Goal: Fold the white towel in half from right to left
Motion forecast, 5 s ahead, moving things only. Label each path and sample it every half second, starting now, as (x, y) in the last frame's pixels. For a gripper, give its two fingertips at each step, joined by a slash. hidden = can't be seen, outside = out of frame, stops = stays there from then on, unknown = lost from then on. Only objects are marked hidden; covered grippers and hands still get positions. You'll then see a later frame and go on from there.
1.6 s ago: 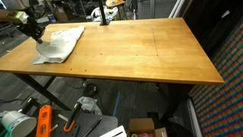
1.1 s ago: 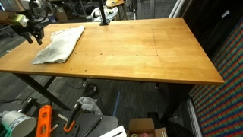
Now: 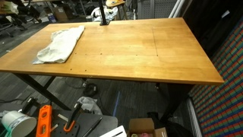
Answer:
gripper: (40, 22)/(26, 23) (40, 24)/(30, 28) (50, 26)/(40, 30) (60, 30)/(50, 33) (61, 32)/(56, 34) (65, 32)/(63, 32) (65, 26)/(63, 26) (67, 23)/(63, 23) (74, 29)/(65, 29) (79, 31)/(69, 32) (82, 33)/(72, 34)

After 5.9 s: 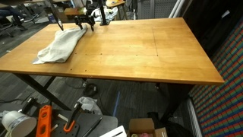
gripper: (93, 30)/(83, 30) (95, 29)/(86, 29) (101, 29)/(92, 29) (97, 24)/(86, 23) (77, 31)/(64, 30) (67, 44)/(53, 43) (69, 47)/(55, 46) (72, 46)/(58, 45) (75, 43)/(62, 44) (76, 40)/(63, 41) (73, 37)/(60, 38)

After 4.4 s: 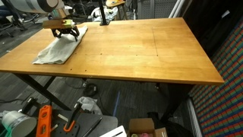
gripper: (76, 41)/(63, 42) (75, 37)/(61, 39) (61, 36)/(47, 38) (44, 41)/(28, 44) (51, 38)/(39, 42) (52, 42)/(41, 45) (56, 42)/(46, 45) (62, 43)/(53, 45) (64, 42)/(54, 44) (66, 43)/(57, 44) (65, 43)/(61, 44)

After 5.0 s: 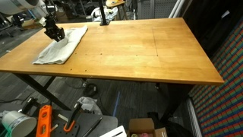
gripper: (65, 43)/(61, 44) (64, 43)/(63, 43) (58, 43)/(57, 43) (52, 42)/(51, 42) (51, 40)/(42, 40) (46, 40)/(30, 38) (43, 51)/(27, 50) (43, 55)/(30, 55) (43, 57)/(39, 57) (42, 58)/(41, 58) (36, 60)/(35, 60)

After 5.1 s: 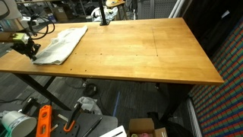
gripper: (35, 60)/(34, 60) (35, 54)/(29, 53) (42, 33)/(28, 34) (42, 23)/(29, 27) (47, 28)/(36, 31) (62, 30)/(53, 33) (66, 32)/(62, 32) (64, 28)/(64, 28) (64, 26)/(60, 26) (73, 24)/(65, 24) (77, 28)/(67, 27)

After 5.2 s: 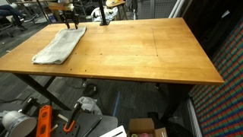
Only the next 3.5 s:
gripper: (77, 29)/(70, 28) (72, 32)/(71, 32) (68, 41)/(67, 41) (70, 43)/(69, 43) (72, 42)/(71, 42) (75, 41)/(72, 41) (79, 35)/(68, 35) (79, 30)/(64, 29)

